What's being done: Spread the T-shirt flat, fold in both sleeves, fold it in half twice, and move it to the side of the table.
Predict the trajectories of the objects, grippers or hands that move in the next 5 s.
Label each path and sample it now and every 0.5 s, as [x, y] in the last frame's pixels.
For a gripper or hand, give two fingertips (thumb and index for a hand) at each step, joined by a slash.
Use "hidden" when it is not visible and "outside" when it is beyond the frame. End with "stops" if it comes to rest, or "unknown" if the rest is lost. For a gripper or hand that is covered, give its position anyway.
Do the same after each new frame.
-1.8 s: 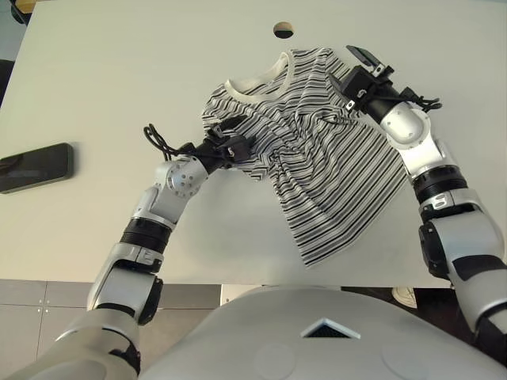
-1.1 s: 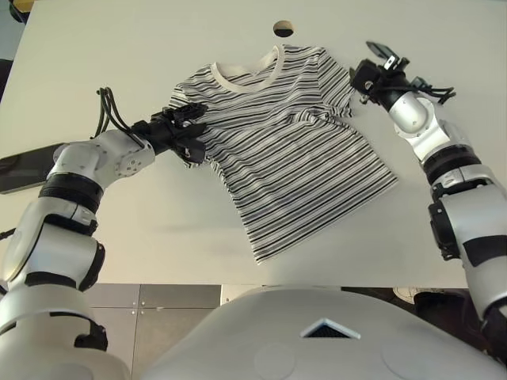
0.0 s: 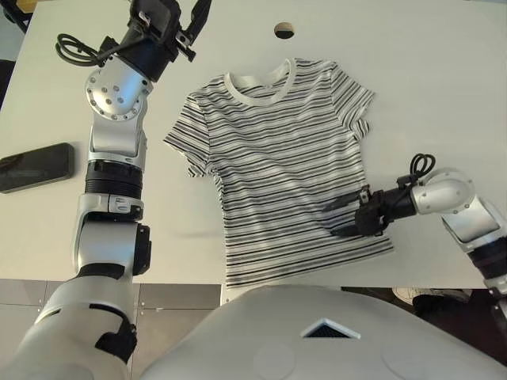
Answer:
black and white striped T-shirt: [283, 169] [286, 175] [286, 175] [286, 175] [287, 175] [288, 175] [292, 177] [296, 179] stops
left gripper: [176, 0]/[212, 0] [178, 0]/[212, 5] [163, 92]/[188, 97] [160, 145]/[176, 149] [175, 141]/[184, 144] [180, 129]/[183, 132] [203, 109]/[207, 112] [236, 106]/[240, 108] [233, 79]/[245, 84] [216, 42]/[239, 51] [214, 48]/[235, 55]
right gripper: [330, 232]/[322, 210] [330, 208]/[330, 179] [324, 180]/[327, 146] [319, 163]/[324, 127] [318, 164]/[322, 129] [318, 165]/[320, 131] [316, 166]/[319, 131] [317, 162]/[321, 129] [345, 137]/[358, 111] [378, 107]/[401, 91] [367, 106]/[382, 93]

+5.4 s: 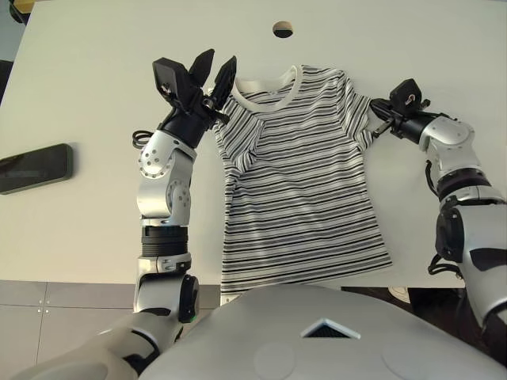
left gripper: [214, 48]/[235, 55] [212, 51]/[234, 57] [215, 45]/[236, 51] [218, 47]/[239, 53] [217, 47]/[238, 53] [216, 47]/[237, 52] [217, 44]/[238, 50] [219, 41]/[240, 48] [218, 45]/[240, 51] [219, 47]/[241, 51] [223, 44]/[244, 50]
right gripper: [369, 104]/[372, 100] [368, 102]/[372, 98] [350, 88]/[353, 84] [363, 95]/[371, 88] [359, 91]/[365, 85] [356, 88]/[360, 82] [337, 91]/[340, 86] [305, 101]/[308, 97] [289, 108]/[293, 100] [276, 112]/[284, 98] [284, 73]/[293, 56]

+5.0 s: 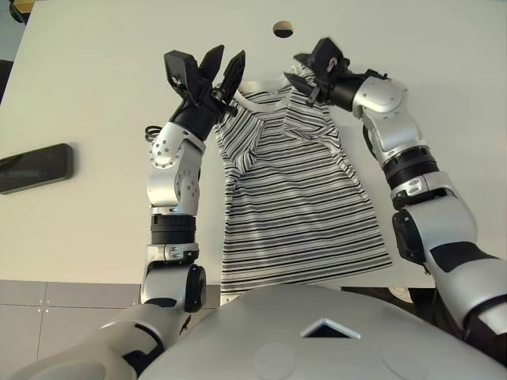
black and white striped T-shirt: [292, 184] [300, 173] [305, 165] [305, 165] [305, 165] [305, 165] [305, 165] [307, 175] [308, 179] [303, 142] [302, 130]
left gripper: [223, 44]/[244, 50] [220, 41]/[242, 46] [221, 82]/[238, 99] [228, 145]/[233, 167] [234, 200]/[229, 220] [237, 231]/[231, 243] [241, 236]/[237, 241] [240, 241]/[237, 246] [234, 224]/[232, 230] [222, 116]/[225, 123] [224, 85]/[228, 92]
right gripper: [284, 73]/[293, 56] [306, 85]/[314, 66] [360, 104]/[372, 83] [386, 153]/[398, 145] [375, 201]/[383, 213] [365, 231]/[371, 245] [360, 240]/[366, 247] [377, 244]/[381, 251] [396, 227]/[399, 232] [377, 131]/[382, 122] [366, 91]/[371, 83]
human hand: outside outside outside outside [484, 313]/[461, 327] outside [479, 336]/[482, 345] [481, 335]/[484, 344] [482, 335]/[486, 344] outside outside

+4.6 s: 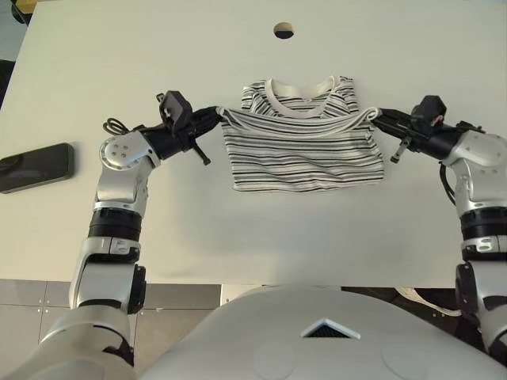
black and white striped T-shirt: [302, 138] [302, 128] [304, 127] [304, 127] [305, 130] [296, 142] [291, 150] stops
left gripper: [219, 107]/[223, 114] [226, 80]/[230, 86] [220, 85]/[230, 90] [191, 56]/[213, 63] [270, 127]/[265, 143] [282, 134]/[275, 144] [280, 107]/[274, 109] [219, 127]/[227, 163] [239, 145]/[240, 177] [258, 164]/[254, 191] [267, 180]/[261, 196]
right gripper: [372, 118]/[376, 109] [364, 85]/[370, 77] [366, 77]/[377, 69] [368, 53]/[390, 37] [350, 104]/[357, 79] [323, 161]/[320, 135] [304, 170]/[302, 141] [392, 181]/[398, 149] [369, 174]/[377, 163] [345, 166]/[356, 177] [334, 172]/[346, 184]
human hand: outside outside outside outside [475, 321]/[477, 332] [477, 324]/[480, 334] [477, 325]/[477, 335] [473, 327]/[480, 341] outside outside [463, 341]/[474, 351]

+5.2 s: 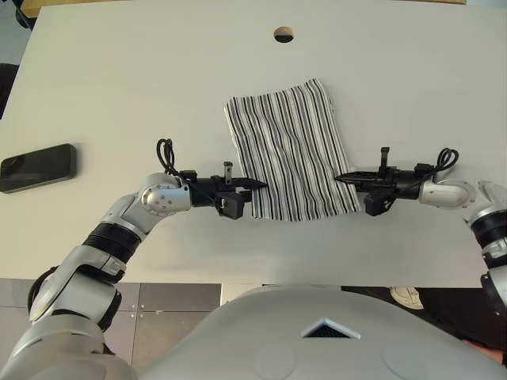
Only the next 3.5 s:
black and white striped T-shirt: [292, 154] [290, 175] [291, 200] [283, 199] [274, 184] [276, 180] [276, 177] [403, 151]
left gripper: [268, 185]/[262, 195] [269, 212]/[263, 218] [260, 225]/[255, 234] [243, 208]/[239, 219] [214, 162]/[221, 173] [178, 128]/[196, 133] [122, 40]/[162, 48] [108, 12]/[166, 14]
right gripper: [334, 178]/[345, 184] [334, 191]/[347, 198] [341, 202]/[353, 212] [334, 186]/[342, 198] [319, 176]/[328, 155] [328, 93]/[347, 74] [269, 159]/[273, 176] [391, 124]/[402, 99]

